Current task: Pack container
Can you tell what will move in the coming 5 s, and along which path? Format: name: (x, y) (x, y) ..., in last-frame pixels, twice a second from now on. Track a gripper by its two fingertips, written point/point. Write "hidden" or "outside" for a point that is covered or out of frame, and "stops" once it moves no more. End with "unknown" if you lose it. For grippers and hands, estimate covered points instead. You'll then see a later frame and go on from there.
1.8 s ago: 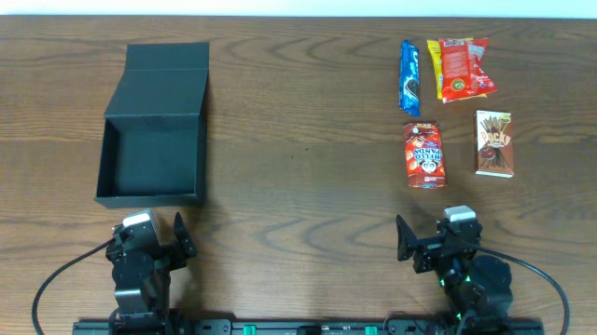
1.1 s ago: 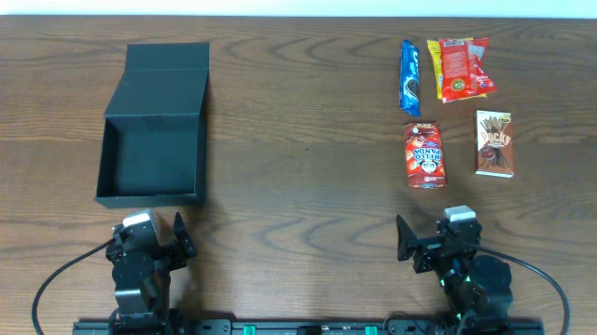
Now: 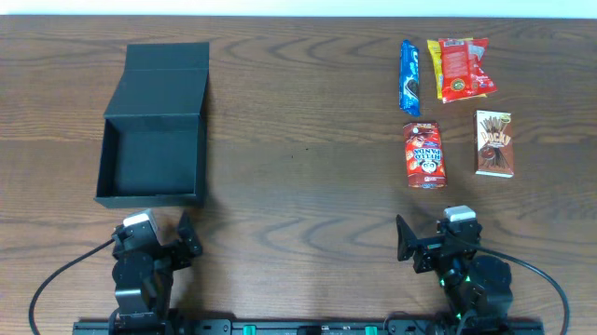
black box with open lid: (155, 126) (155, 126) (155, 126) (155, 126) (155, 126) (162, 118) (212, 99) (265, 102) (278, 105) stops
robot's left gripper: (142, 227)/(185, 214) (158, 189)/(190, 182) (153, 149)/(195, 140) (158, 121)/(203, 123) (198, 147)/(210, 149) (205, 138)/(206, 138) (256, 105)/(257, 105) (310, 120)/(311, 120) (317, 118)/(339, 114) (287, 86)/(329, 86) (159, 73)/(204, 61)

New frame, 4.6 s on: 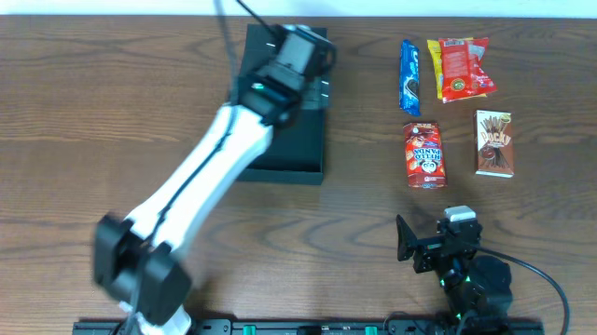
robot's left gripper: (257, 77)/(303, 77) (151, 75)/(195, 62) (157, 72)/(197, 57) (164, 72)/(204, 58) (166, 75)/(206, 61) (166, 75)/(206, 62) (166, 81)/(206, 68) stops
robot's right gripper: (399, 217)/(445, 208) (399, 217)/(445, 208) (399, 217)/(445, 208) (410, 194)/(452, 191) (447, 170)/(467, 183) (442, 82)/(478, 102) (427, 29)/(469, 40) (390, 58)/(430, 63) (390, 70)/(425, 76) (393, 79)/(417, 83) (397, 79)/(413, 82)

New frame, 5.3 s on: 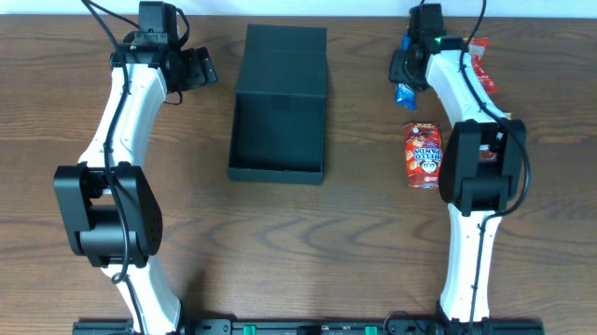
blue Oreo pack: (408, 72) (397, 44) (318, 73) (279, 120) (273, 149) (274, 157) (278, 163) stops
robot's left gripper: (167, 84)/(206, 71) (161, 84)/(201, 71) (108, 100)/(146, 79) (98, 106)/(135, 85) stops
robot's right gripper: (398, 72)/(414, 74) (393, 38)/(410, 38) (301, 89)/(315, 78) (276, 129)/(283, 115) (271, 160)/(276, 147) (272, 168)/(277, 154) (270, 171)/(279, 148) (256, 126)/(256, 125) (270, 147)/(270, 147) (277, 158)/(277, 158) (278, 161)/(278, 161)

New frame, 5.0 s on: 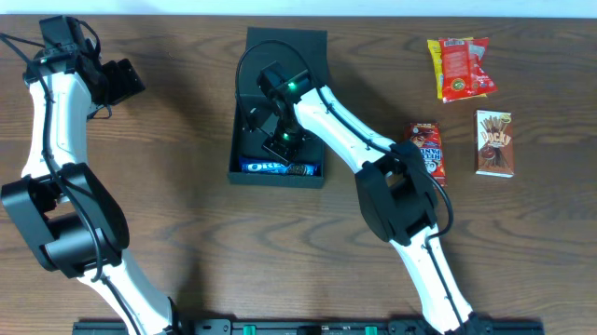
robot's left gripper: (98, 106)/(136, 85) (98, 106)/(136, 85) (99, 106)/(136, 85) (99, 106)/(136, 85) (132, 111)/(170, 91) (135, 89)/(173, 72) (124, 69)/(165, 58) (125, 70)/(165, 56) (130, 74)/(169, 58) stops
robot's right gripper: (278, 161)/(278, 161) (279, 96)/(279, 96) (436, 49)/(439, 48) (472, 35)/(510, 36) (469, 52)/(510, 55) (460, 78)/(498, 85) (432, 67)/(469, 76) (474, 38)/(515, 51) (469, 52)/(502, 64) (469, 52)/(499, 63) (473, 60)/(489, 67)

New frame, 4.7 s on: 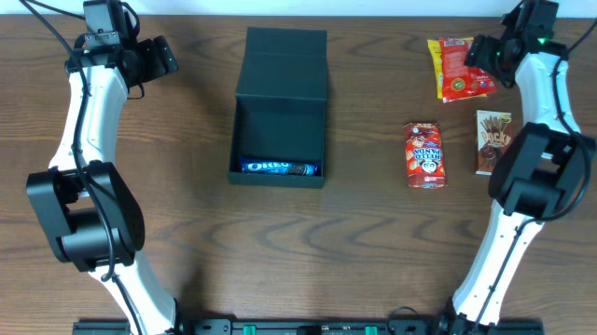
red snack bag: (465, 70) (472, 69) (469, 49) (401, 48) (310, 74) (281, 105) (264, 129) (265, 141) stops
robot's left gripper: (130, 74)/(169, 58) (130, 73)/(169, 58) (130, 73)/(169, 58) (129, 73)/(168, 57) (100, 80)/(138, 60) (88, 78)/(126, 57) (83, 79)/(120, 57) stops
robot's right gripper: (469, 54)/(499, 66) (482, 63)/(482, 63) (473, 44)/(473, 44) (402, 11)/(402, 11) (299, 60)/(299, 60) (275, 96)/(275, 96) (260, 105)/(260, 105) (266, 104)/(268, 105) (279, 133)/(279, 133) (268, 154)/(268, 154) (272, 147)/(272, 147)

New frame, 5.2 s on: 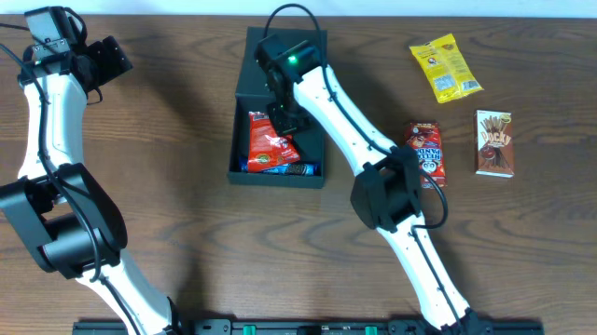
yellow snack bag: (446, 68) (446, 68) (446, 68) (446, 68) (446, 68) (446, 68) (451, 69) (455, 69) (459, 69) (463, 70) (466, 70)
robot's left gripper: (83, 79)/(120, 57) (83, 79)/(120, 57) (83, 79)/(120, 57) (83, 79)/(120, 57) (84, 82)/(122, 61) (92, 83)/(129, 62) (150, 68)/(189, 67) stops
robot's right gripper: (292, 133)/(292, 133) (291, 145)/(291, 145) (276, 138)/(276, 138) (276, 136)/(276, 136) (415, 37)/(432, 37) (429, 53)/(472, 50) (437, 67)/(469, 65) (441, 68)/(463, 67) (450, 69)/(454, 69) (437, 71)/(464, 71) (445, 78)/(459, 78)

